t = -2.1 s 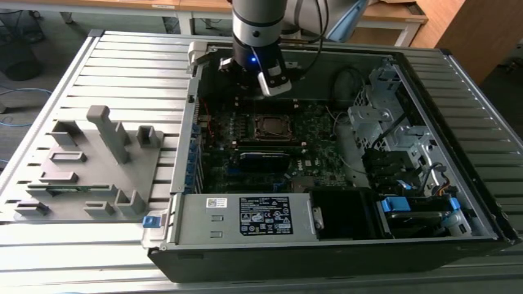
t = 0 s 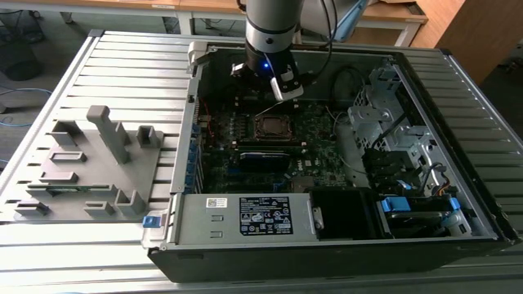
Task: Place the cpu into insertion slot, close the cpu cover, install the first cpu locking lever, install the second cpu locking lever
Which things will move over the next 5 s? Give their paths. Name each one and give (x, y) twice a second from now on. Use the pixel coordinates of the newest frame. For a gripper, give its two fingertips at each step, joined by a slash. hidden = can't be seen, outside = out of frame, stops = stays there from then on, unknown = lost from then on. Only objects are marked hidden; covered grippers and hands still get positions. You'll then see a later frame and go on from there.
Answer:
gripper: (263, 100)/(263, 100) (264, 103)/(264, 103) (265, 104)/(265, 104) (268, 104)/(268, 104) (271, 105)/(271, 105) stops

